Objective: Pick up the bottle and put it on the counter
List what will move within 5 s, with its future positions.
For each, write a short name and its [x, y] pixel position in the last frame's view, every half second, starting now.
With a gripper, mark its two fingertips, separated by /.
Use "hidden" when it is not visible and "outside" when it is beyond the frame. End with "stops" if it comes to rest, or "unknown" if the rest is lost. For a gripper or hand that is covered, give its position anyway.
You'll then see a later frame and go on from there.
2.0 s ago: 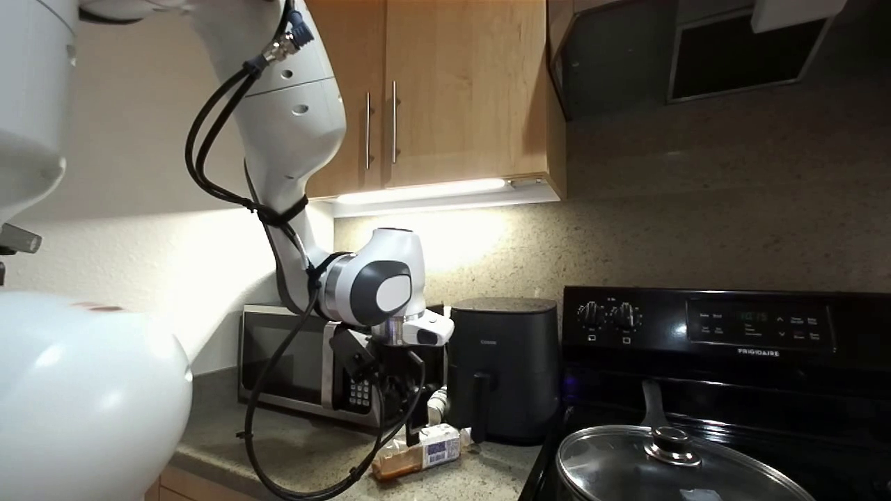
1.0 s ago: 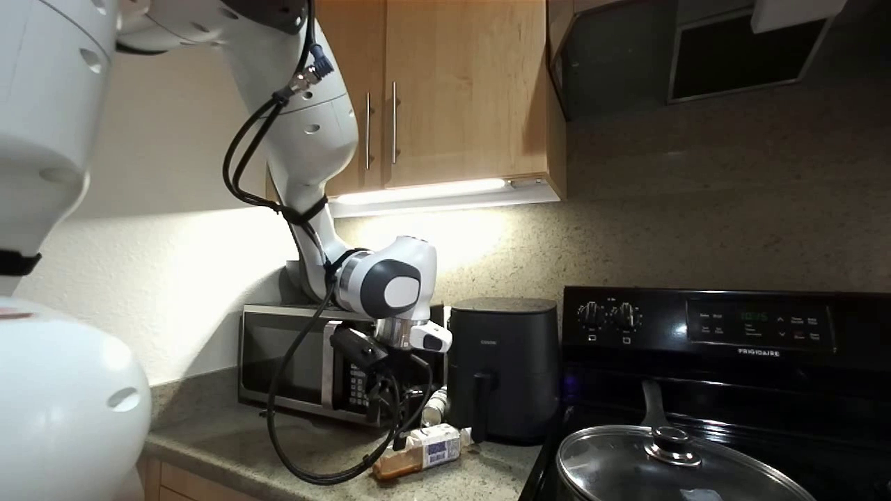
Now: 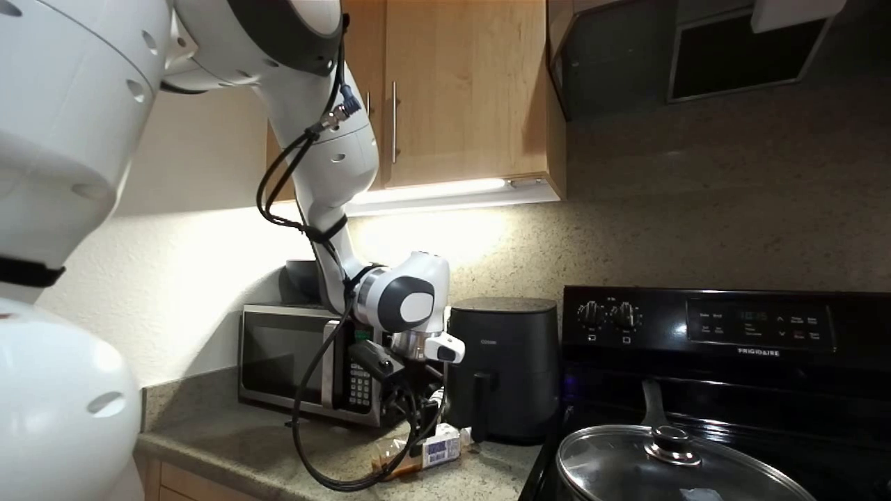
plastic bottle with brown liquid: [419, 454] [418, 452] [419, 452] [422, 450] [426, 447] [428, 442] [428, 428] [427, 409] [426, 391] [431, 390] [429, 402]
gripper: [414, 455]/[389, 431] [425, 458]/[401, 434] [434, 455]/[412, 433] [433, 452]/[419, 438] [443, 445]/[428, 434] [447, 434]/[430, 426] [449, 433]/[431, 426] [449, 418]/[432, 414] [435, 390]/[419, 385] [437, 387]/[423, 383] [437, 402]/[422, 399]

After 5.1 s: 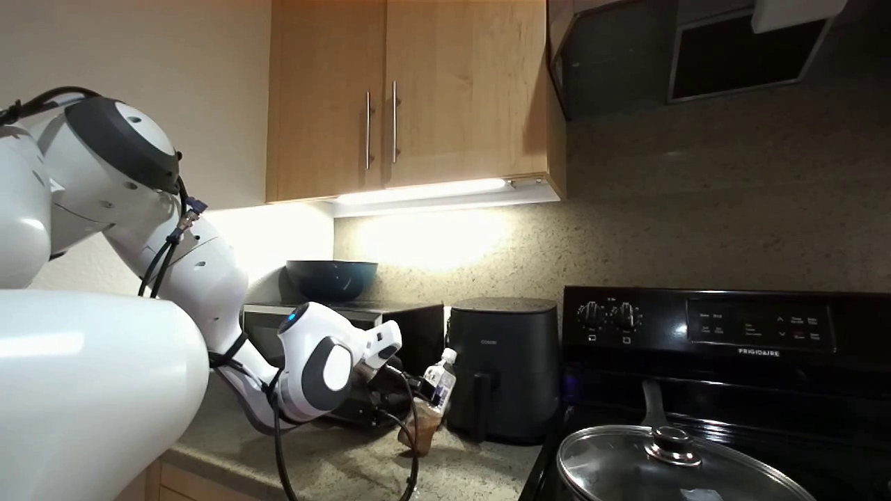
plastic bottle with brown liquid: [429, 404] [427, 403] [447, 412] [463, 420] [456, 418] [443, 419] stops
gripper: [437, 402]/[422, 399] [434, 401]/[420, 396] [455, 411]/[442, 404] [471, 419]/[458, 411] [465, 420]/[448, 410] [459, 425]/[436, 412] [450, 400]/[427, 387] [438, 359]/[416, 348] [436, 347]/[414, 337] [487, 326]/[467, 308] [504, 318]/[485, 296]

